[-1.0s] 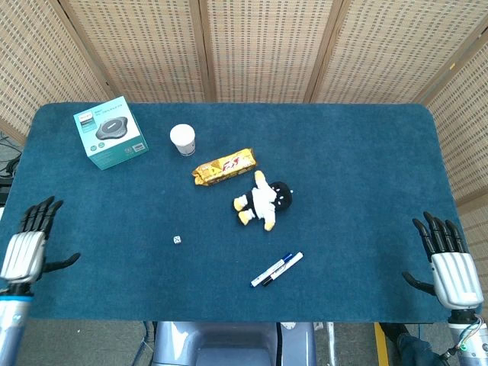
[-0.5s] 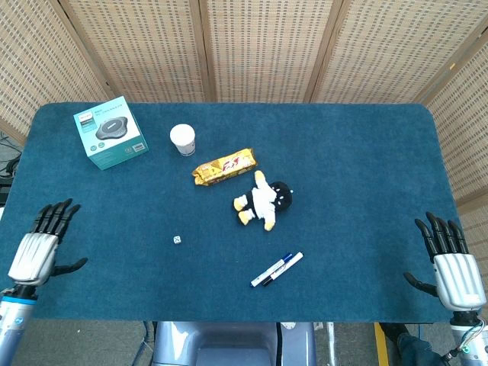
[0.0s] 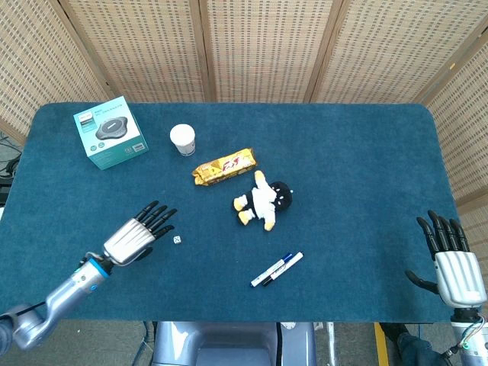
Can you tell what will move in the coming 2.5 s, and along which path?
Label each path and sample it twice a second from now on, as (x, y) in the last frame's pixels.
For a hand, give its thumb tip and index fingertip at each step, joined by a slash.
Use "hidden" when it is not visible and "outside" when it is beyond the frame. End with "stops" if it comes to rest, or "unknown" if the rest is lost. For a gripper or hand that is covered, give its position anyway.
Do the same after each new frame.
small white die: (177, 239) (177, 239) hidden hidden hidden (159, 219)
left hand: (152, 249)/(174, 226) (168, 245)/(185, 230) (176, 241)/(188, 232) (177, 236)/(186, 229) (165, 217)/(172, 210) (150, 202)/(164, 175)

